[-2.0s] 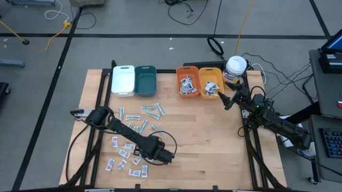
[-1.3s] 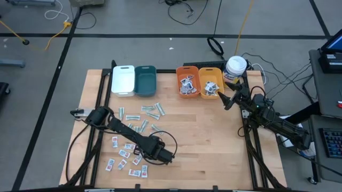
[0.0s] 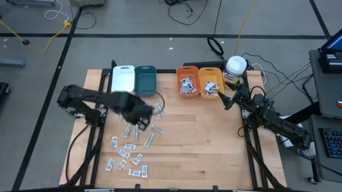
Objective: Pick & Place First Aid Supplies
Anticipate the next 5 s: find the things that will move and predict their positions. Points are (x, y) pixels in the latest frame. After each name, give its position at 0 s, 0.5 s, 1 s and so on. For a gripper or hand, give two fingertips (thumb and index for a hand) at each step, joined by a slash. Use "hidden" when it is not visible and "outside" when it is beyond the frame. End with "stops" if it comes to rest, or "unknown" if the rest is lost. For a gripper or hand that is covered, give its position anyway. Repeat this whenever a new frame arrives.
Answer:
white packet with red and blue label: hidden hidden hidden (122, 79) (124, 80) (128, 80) (131, 81) hidden hidden hidden (132, 81)
human hand: outside outside outside (81, 191)/(76, 187) (87, 191)/(81, 187) (90, 191)/(83, 187) (84, 191)/(78, 187) outside outside outside outside
robot's left gripper: (135, 120)/(135, 120) (124, 96)/(124, 96) (119, 82)/(119, 82) (123, 78)/(123, 78) (125, 78)/(125, 78) (123, 79)/(129, 80) (122, 78)/(131, 79) (125, 76)/(132, 81) (130, 89)/(133, 97) (133, 108)/(139, 115) (128, 132)/(135, 138)

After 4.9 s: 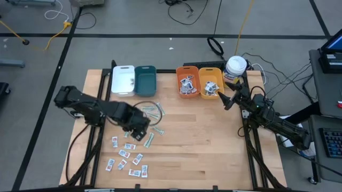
robot's left gripper: (129, 128)/(136, 133) (127, 148)/(135, 152) (135, 157)/(142, 161) (137, 154)/(144, 159) (142, 158)/(145, 160) (145, 160)/(145, 160) (142, 152)/(142, 152) (130, 138)/(130, 138) (134, 111)/(134, 111) (122, 85)/(122, 85) (122, 77)/(122, 77)

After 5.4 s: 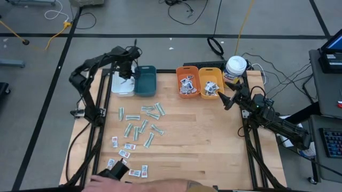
robot's left gripper: (127, 80)/(127, 80) (126, 80)/(130, 81) (123, 79)/(132, 81) (123, 78)/(130, 80) (128, 88)/(133, 94) (135, 108)/(135, 118) (129, 127)/(131, 136) (120, 139)/(124, 147) (123, 143)/(127, 151) (126, 143)/(130, 150) (130, 148)/(130, 149)

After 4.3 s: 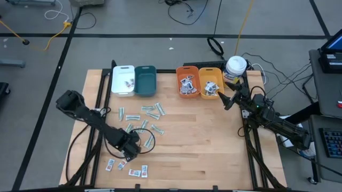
robot's left gripper: (126, 143)/(130, 151) (129, 146)/(131, 151) (130, 150)/(130, 150) (130, 149)/(130, 149) (128, 136)/(128, 136) (126, 110)/(126, 110) (122, 98)/(122, 98) (124, 84)/(124, 84) (121, 84)/(127, 84) (119, 82)/(128, 82) (119, 89)/(128, 90)

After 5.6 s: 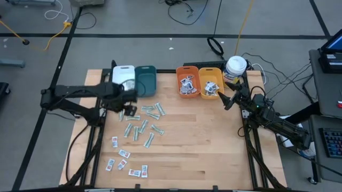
robot's left gripper: (118, 112)/(127, 115) (114, 127)/(123, 129) (107, 137)/(118, 138) (109, 141)/(119, 142) (110, 143)/(120, 144) (111, 144)/(120, 144) (118, 145)/(120, 145) (118, 145)/(118, 145) (120, 143)/(120, 143) (125, 127)/(125, 127) (126, 106)/(126, 106)

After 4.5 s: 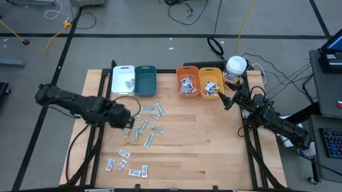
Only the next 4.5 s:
robot's left gripper: (125, 127)/(125, 127) (126, 106)/(126, 106) (123, 86)/(123, 86) (123, 84)/(125, 84) (120, 83)/(127, 83) (128, 91)/(136, 92) (133, 114)/(140, 118) (126, 138)/(133, 143) (119, 148)/(119, 158) (121, 150)/(119, 159)

